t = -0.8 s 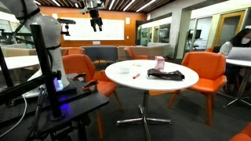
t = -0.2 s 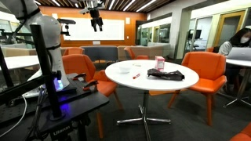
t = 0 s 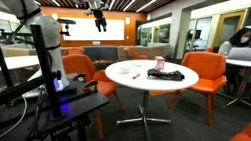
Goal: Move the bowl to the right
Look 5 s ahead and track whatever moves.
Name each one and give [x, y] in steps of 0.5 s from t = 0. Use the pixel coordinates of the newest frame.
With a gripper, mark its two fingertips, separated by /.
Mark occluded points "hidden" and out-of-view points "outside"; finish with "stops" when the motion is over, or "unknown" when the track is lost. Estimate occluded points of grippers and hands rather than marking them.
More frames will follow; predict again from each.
white bowl: [125, 70] [125, 70] [125, 70] [125, 70] [125, 70] [125, 70] [123, 69] [122, 68] [118, 67] [113, 68] [115, 70]
gripper: [106, 31]/[101, 32] [118, 42]/[115, 41] [123, 56]/[121, 53] [125, 67]/[122, 62] [127, 71]/[125, 66] [127, 71]/[126, 68] [127, 70]/[127, 70] [126, 69]/[125, 69] [123, 69]/[122, 68] [118, 70]/[118, 70] [120, 72]/[119, 71]

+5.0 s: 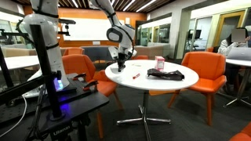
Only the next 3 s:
white bowl: [115, 70] [116, 71] [118, 71] [119, 72] stops
gripper: [120, 72]/[119, 71] [120, 73]/[119, 72] [122, 73]/[121, 73] [123, 74]/[122, 74] [123, 77]/[121, 74] [126, 69]/[121, 64] [126, 50]/[120, 50]

